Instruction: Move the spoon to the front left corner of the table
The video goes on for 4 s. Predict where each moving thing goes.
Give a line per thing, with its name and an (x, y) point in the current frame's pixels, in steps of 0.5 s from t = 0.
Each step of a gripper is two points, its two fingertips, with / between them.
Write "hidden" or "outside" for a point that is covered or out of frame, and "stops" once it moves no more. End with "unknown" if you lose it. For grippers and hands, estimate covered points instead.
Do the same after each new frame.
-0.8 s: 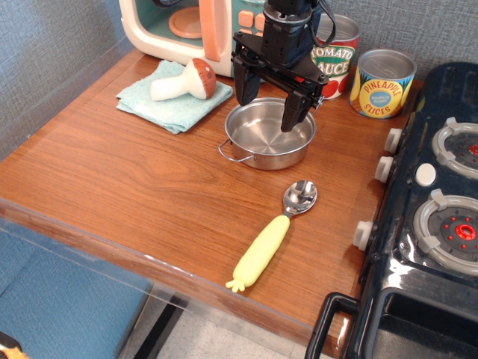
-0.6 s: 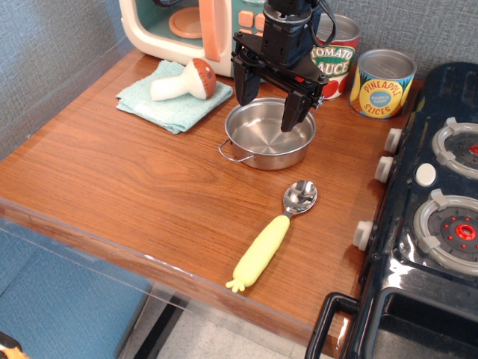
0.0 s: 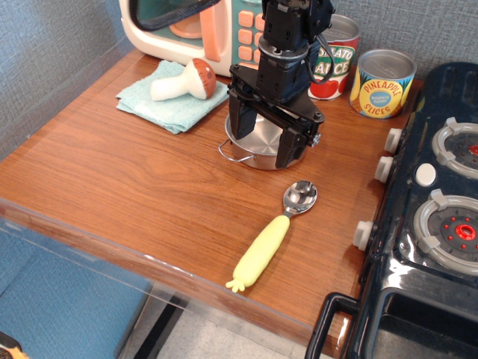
spoon with yellow-green handle: (272, 236) (272, 236) (276, 239) (290, 234) (259, 172) (158, 137) (91, 125) (76, 142) (77, 141)
black robot gripper: (239, 138)/(282, 167) (227, 216)/(275, 255) (231, 255)/(272, 291) (247, 258)/(275, 281) (214, 195)/(241, 210) (120, 160)/(144, 171) (56, 149)/(76, 157) (36, 164)/(59, 173) (15, 135)/(53, 150)

